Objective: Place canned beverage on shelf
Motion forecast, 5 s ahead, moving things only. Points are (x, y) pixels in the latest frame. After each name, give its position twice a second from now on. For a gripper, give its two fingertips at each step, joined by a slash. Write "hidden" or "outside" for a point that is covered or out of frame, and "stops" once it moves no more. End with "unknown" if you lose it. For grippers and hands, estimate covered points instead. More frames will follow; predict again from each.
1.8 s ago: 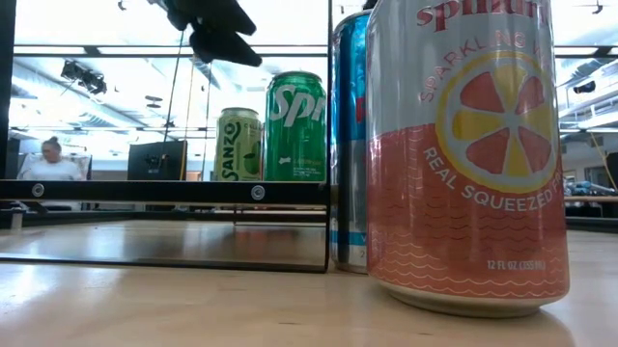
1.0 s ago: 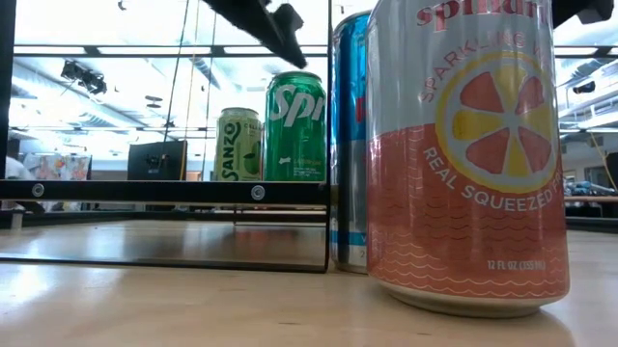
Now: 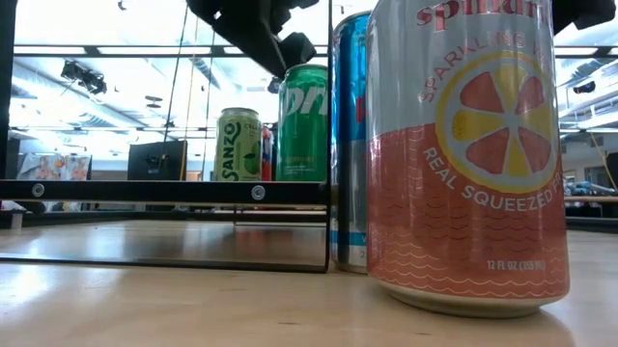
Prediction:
green Sprite can: (308, 125) (310, 124) (315, 121) (310, 125) (300, 130) (299, 130) (298, 127) (299, 127) (287, 128) (253, 133) (226, 135)
robot's left gripper: (309, 95)/(281, 74) (310, 111)/(285, 89) (317, 106)/(302, 81) (307, 111)/(293, 89) (308, 106)/(292, 90) (323, 93)/(298, 76) (313, 102)/(285, 84) (303, 108)/(299, 85) (291, 108)/(294, 93) (250, 105)/(248, 96) (231, 109)/(228, 102)
robot's right gripper: (398, 112)/(391, 121) (382, 101)/(384, 110) (396, 114)/(390, 121) (346, 132)/(350, 137) (334, 134)/(343, 139) (353, 131)/(358, 138) (373, 140)/(374, 146) (381, 149)/(381, 153) (396, 163)/(395, 163) (397, 159)/(397, 161) (400, 154)/(398, 157)

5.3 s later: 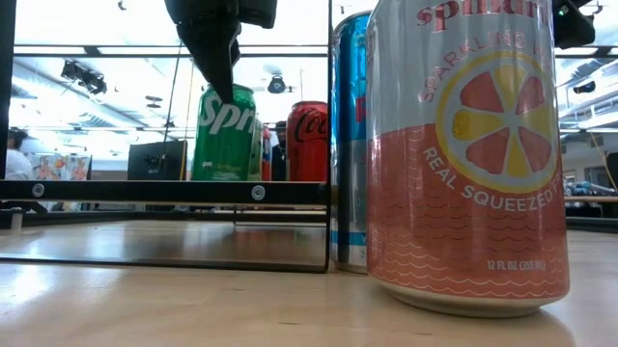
pink and white Spindrift can: (464, 141) (464, 141) (464, 141) (464, 141) (464, 141) (464, 141) (464, 141) (464, 141) (427, 140) (402, 139) (402, 139)
robot's left gripper: (231, 109)/(229, 102) (232, 108)/(229, 101) (234, 107)/(232, 98) (279, 41)/(273, 4) outside outside outside outside outside outside outside
robot's right gripper: (401, 154)/(398, 157) (398, 154)/(396, 155) (389, 145)/(388, 146) (391, 146)/(389, 147) (438, 91)/(406, 109) outside/(413, 24) outside outside/(327, 30) (362, 13)/(330, 65) (375, 36)/(343, 77) (369, 48)/(340, 89)

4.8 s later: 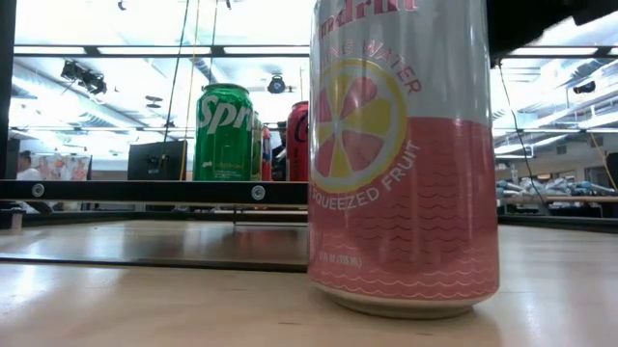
blue and silver Red Bull can: hidden hidden hidden hidden hidden (323, 85) (312, 112) (312, 125) (314, 129) stops
robot's left gripper: outside outside (330, 2)/outside (309, 25)/outside (301, 5)/outside (302, 24)/outside (279, 48)/(262, 32) (256, 48)/(249, 26) (261, 41)/(256, 13) (269, 35)/(266, 1) (292, 54)/(290, 23)
robot's right gripper: (369, 51)/(340, 89) (374, 61)/(348, 97) (368, 82)/(353, 104) (382, 70)/(365, 91) (350, 49)/(343, 69) (320, 30)/(318, 51) (308, 67)/(307, 82) (309, 79)/(308, 94) (308, 74)/(306, 90) (299, 48)/(299, 64) (314, 28)/(313, 42)

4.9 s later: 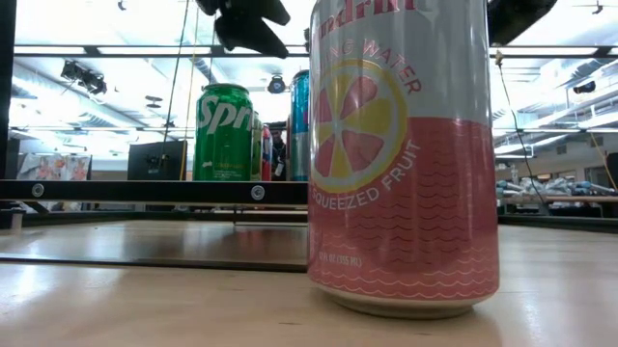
blue and silver Red Bull can: (315, 130) (315, 130) (315, 130) (312, 130) (307, 129) (301, 127) stops
robot's left gripper: (286, 55)/(286, 22) (306, 75)/(300, 56) (333, 77)/(325, 60) (330, 91)/(319, 75) (322, 95)/(319, 81) (306, 97)/(310, 86) (301, 102)/(305, 90) (321, 34)/(320, 17) outside outside outside
robot's right gripper: (302, 26)/(303, 41) (375, 38)/(370, 56) (407, 56)/(399, 79) (410, 63)/(402, 85) (410, 63)/(402, 85) (409, 59)/(402, 83) (410, 54)/(401, 80) (414, 47)/(401, 77) outside/(398, 33) outside outside/(355, 4)

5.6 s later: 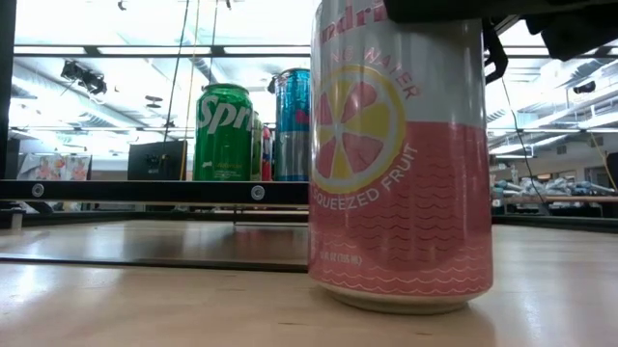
pink and white Spindrift can: (399, 141) (441, 138) (464, 141) (416, 164) (402, 171) (402, 171) (402, 171) (406, 171) (410, 171) (454, 168) (463, 169)
robot's left gripper: outside outside outside outside outside outside outside outside (221, 13)/outside (219, 16)/outside (220, 19)/outside
robot's right gripper: outside/(352, 62) (435, 1)/(386, 57) (477, 43)/(416, 81) (411, 100)/(376, 115) (415, 76)/(388, 97) (433, 66)/(419, 96) (387, 56)/(393, 90) (386, 107)/(391, 128) (412, 126)/(390, 144) (517, 126)/(419, 136) (506, 102)/(398, 114)

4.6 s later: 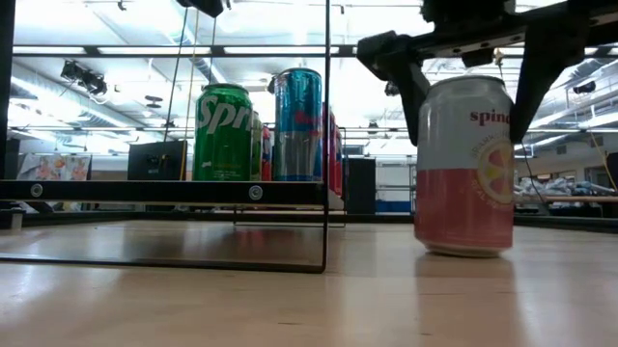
robot's right gripper: (517, 128)/(419, 135) (488, 75)/(385, 91) (440, 44)/(421, 91) (434, 79)/(442, 114) (479, 134)/(468, 162) (511, 135)/(449, 159) (515, 137)/(423, 151) (506, 83)/(418, 114) (557, 101)/(484, 124) (581, 119)/(512, 139) (512, 125)/(484, 146)

